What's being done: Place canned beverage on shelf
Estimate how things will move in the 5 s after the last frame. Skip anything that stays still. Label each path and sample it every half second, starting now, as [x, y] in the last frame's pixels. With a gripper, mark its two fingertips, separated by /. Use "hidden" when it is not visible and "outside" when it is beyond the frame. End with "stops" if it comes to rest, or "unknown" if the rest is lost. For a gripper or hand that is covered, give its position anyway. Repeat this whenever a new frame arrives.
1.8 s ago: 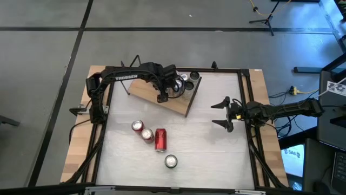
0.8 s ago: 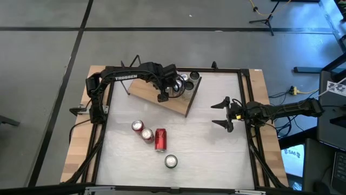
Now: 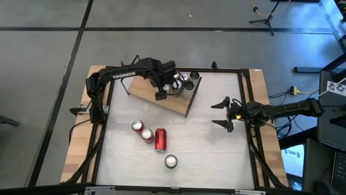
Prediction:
robot's left gripper: [162, 83]/[164, 94] [154, 85]/[158, 96] [157, 97]/[160, 106] [160, 93]/[162, 98] [161, 89]/[164, 93] [162, 87]/[165, 92] [160, 88]/[163, 93] [154, 96]/[157, 102] [143, 113]/[145, 119] [145, 116]/[147, 122] [145, 116]/[147, 122]
robot's right gripper: [212, 121]/[211, 108] [212, 121]/[211, 108] [212, 121]/[211, 108] [212, 121]/[211, 108] [212, 121]/[211, 108] [212, 121]/[211, 108] [212, 121]/[211, 108] [213, 118]/[211, 107] [213, 120]/[208, 105] [187, 145]/[178, 129] [176, 165]/[164, 153]

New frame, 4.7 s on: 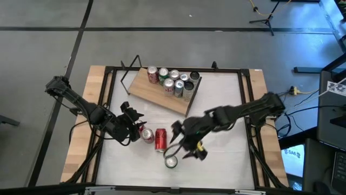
robot's right gripper: [182, 157]/[171, 143] [174, 166]/[162, 154] [175, 169]/[163, 158] [175, 168]/[164, 157] [174, 168]/[165, 159] [172, 167]/[165, 158] [168, 164]/[166, 152] [168, 167]/[166, 155] [169, 159]/[169, 147] [174, 147]/[176, 136] [172, 139]/[178, 130]

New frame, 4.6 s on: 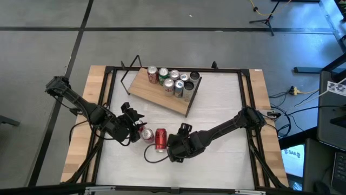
robot's right gripper: [174, 145]/[177, 134] [172, 138]/[178, 129] [172, 138]/[177, 129] [172, 139]/[177, 129] [172, 140]/[177, 130] [172, 143]/[178, 129] [174, 145]/[172, 130] [175, 142]/[171, 128] [178, 144]/[174, 130] [177, 143]/[174, 130] [174, 140]/[173, 128]

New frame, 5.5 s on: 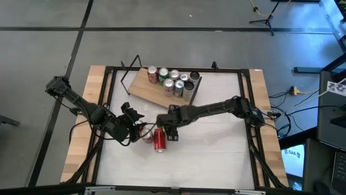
robot's left gripper: [145, 117]/[147, 123] [144, 120]/[146, 126] [144, 120]/[145, 127] [144, 120]/[145, 127] [144, 120]/[145, 127] [144, 120]/[145, 127] [144, 120]/[145, 127] [145, 118]/[147, 124] [154, 108]/[156, 114] [165, 102]/[165, 108] [165, 100]/[166, 106]
robot's right gripper: [168, 130]/[169, 120] [159, 118]/[161, 108] [158, 111]/[161, 101] [158, 113]/[160, 103] [157, 113]/[159, 102] [157, 113]/[159, 102] [156, 113]/[159, 102] [154, 107]/[158, 95] [172, 103]/[177, 89] [188, 114]/[191, 99] [197, 118]/[202, 104]

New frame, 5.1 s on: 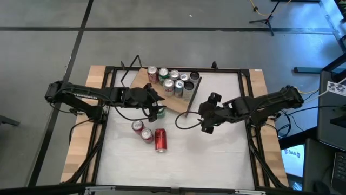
green soda can: [159, 111] [159, 111] [159, 111] [159, 111] [159, 111] [159, 111] [159, 111] [159, 111] [159, 111] [159, 109] [159, 101]
robot's left gripper: [165, 100]/[166, 106] [165, 96]/[167, 102] [165, 96]/[167, 102] [166, 100]/[167, 107] [163, 99]/[164, 111] [161, 100]/[162, 111] [160, 101]/[161, 112] [160, 102]/[162, 112] [160, 102]/[162, 111] [159, 102]/[161, 111] [159, 93]/[161, 102]
robot's right gripper: [198, 119]/[202, 105] [197, 119]/[201, 105] [198, 124]/[201, 110] stops

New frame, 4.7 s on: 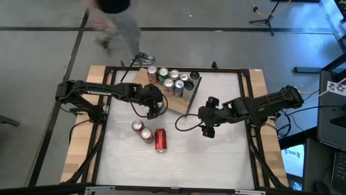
green soda can: [159, 107] [160, 97] [161, 88] [160, 86] [160, 86] [160, 86] [159, 85] [157, 85] [157, 84] [159, 82] [160, 82]
robot's left gripper: [160, 99]/[161, 108] [159, 87]/[160, 97] [156, 81]/[158, 90] [157, 81]/[159, 89] [158, 79]/[161, 87] [158, 77]/[161, 87] [156, 74]/[160, 86] [151, 73]/[155, 85] [143, 81]/[148, 92] [150, 76]/[156, 86] [147, 78]/[153, 88]
robot's right gripper: [198, 125]/[201, 111] [195, 125]/[198, 112] [185, 126]/[187, 111] [181, 126]/[184, 112] [175, 129]/[178, 115] stops

